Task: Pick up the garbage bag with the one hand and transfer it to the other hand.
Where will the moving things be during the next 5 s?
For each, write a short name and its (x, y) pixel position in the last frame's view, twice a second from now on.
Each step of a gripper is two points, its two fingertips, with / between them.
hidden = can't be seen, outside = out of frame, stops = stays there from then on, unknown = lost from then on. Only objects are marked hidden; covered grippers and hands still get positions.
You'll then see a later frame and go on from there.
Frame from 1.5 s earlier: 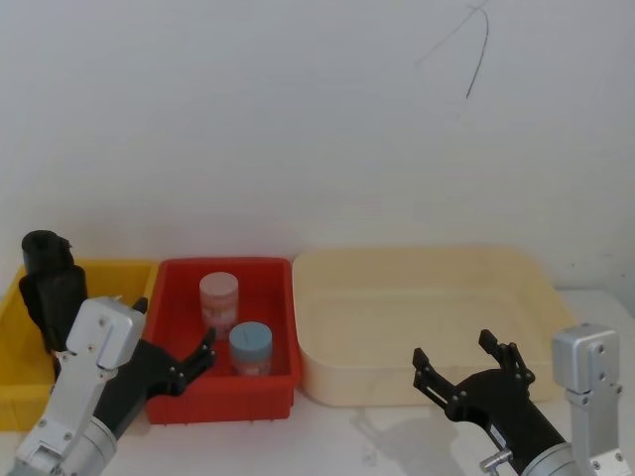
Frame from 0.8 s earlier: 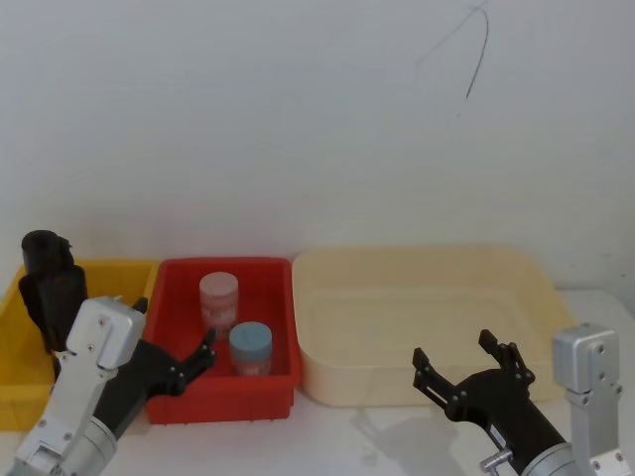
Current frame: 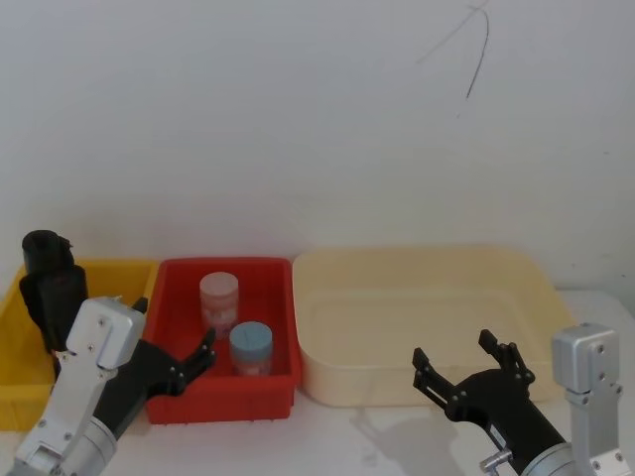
black garbage bag roll: (68, 329) (68, 329) (68, 329) (68, 329) (68, 329) (68, 329) (68, 329) (68, 329) (68, 329) (70, 326) (77, 305)
robot's left gripper: (153, 303)/(217, 335) (153, 303)/(217, 335) (137, 314)/(201, 345) (75, 323)/(141, 350) (40, 335)/(106, 357) (12, 344)/(78, 362) (10, 314)/(76, 333) (25, 298)/(88, 317) (49, 293)/(107, 310) (71, 292)/(104, 302) (78, 277)/(104, 286)

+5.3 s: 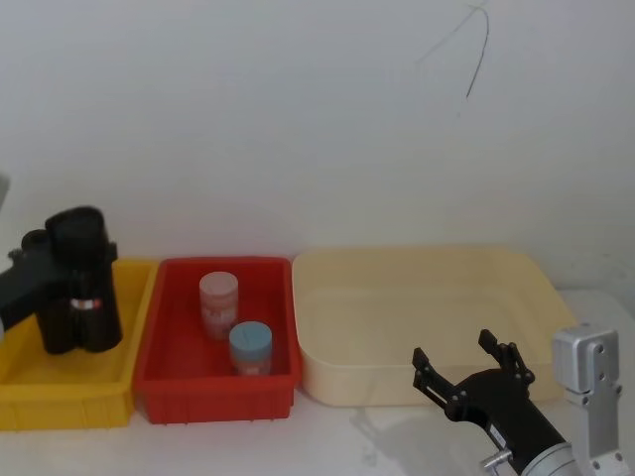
black garbage bag roll: (86, 279) (146, 231) (217, 229) (275, 234) (303, 249) (310, 260) (311, 263) (311, 265) (312, 266) (312, 265) (322, 257)
robot's left gripper: (93, 239)/(119, 249) (155, 193)/(178, 204) (237, 187)/(258, 200) (292, 196)/(311, 211) (324, 215)/(339, 233) (332, 227)/(347, 246) (334, 230)/(349, 250) (335, 231)/(349, 251) (335, 231)/(349, 251) (335, 230)/(351, 253) (322, 222)/(352, 263)
robot's right gripper: (415, 352)/(478, 333) (414, 353)/(477, 334) (386, 358)/(445, 329) (340, 350)/(394, 316) (309, 339)/(361, 311) (287, 330)/(339, 306) (268, 325)/(320, 302) (260, 318)/(314, 296) (266, 310)/(302, 296) (270, 307)/(297, 296) (279, 300)/(307, 290)

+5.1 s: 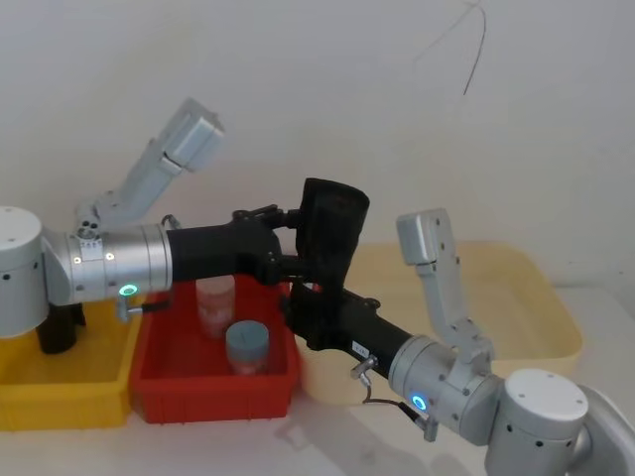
black garbage bag roll: (324, 255) (339, 264) (350, 285) (356, 307) (358, 322) stops
robot's left gripper: (316, 220)/(349, 264) (258, 217)/(295, 256) (180, 227)/(223, 259) (145, 237)/(190, 265) (133, 240)/(179, 267) stops
robot's right gripper: (284, 298)/(311, 289) (304, 304)/(331, 295) (323, 305)/(350, 298) (332, 274)/(383, 267) (367, 220)/(423, 215) (355, 231)/(413, 216) (299, 296)/(354, 269) (216, 363)/(268, 323) (187, 354)/(237, 312) (209, 338)/(257, 297) (226, 355)/(269, 314)

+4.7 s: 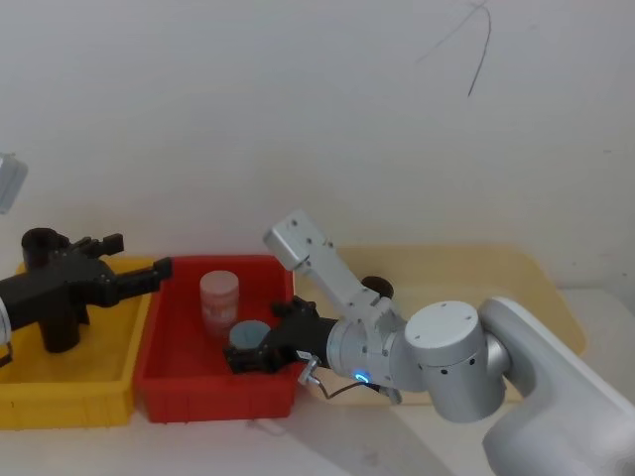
blue-lidded jar: (250, 351) (250, 351) (250, 351) (250, 351) (250, 351) (250, 351) (250, 351) (250, 351) (253, 350) (262, 347) (270, 346)
robot's right gripper: (221, 350)/(266, 308) (223, 350)/(267, 311) (217, 334)/(263, 302) (216, 334)/(263, 305) (203, 337)/(248, 304) (198, 340)/(243, 304) (208, 340)/(253, 305) (216, 346)/(260, 311) (229, 350)/(273, 316) (239, 351)/(282, 317) (248, 346)/(277, 323)

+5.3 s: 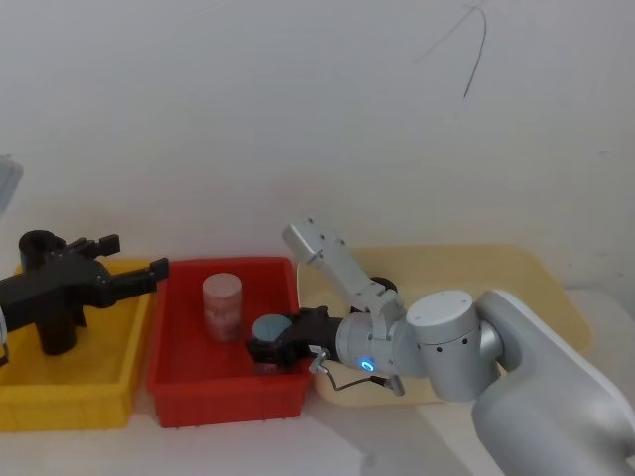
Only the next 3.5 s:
blue-lidded jar: (271, 346) (271, 307) (279, 269) (343, 240) (415, 324) (434, 346) (439, 350) (440, 350)
robot's right gripper: (249, 346)/(277, 323) (240, 314)/(271, 293) (250, 251)/(283, 236) (319, 225)/(354, 213) (382, 235)/(434, 220) (379, 272)/(435, 251) (327, 323)/(381, 290) (271, 370)/(324, 325)

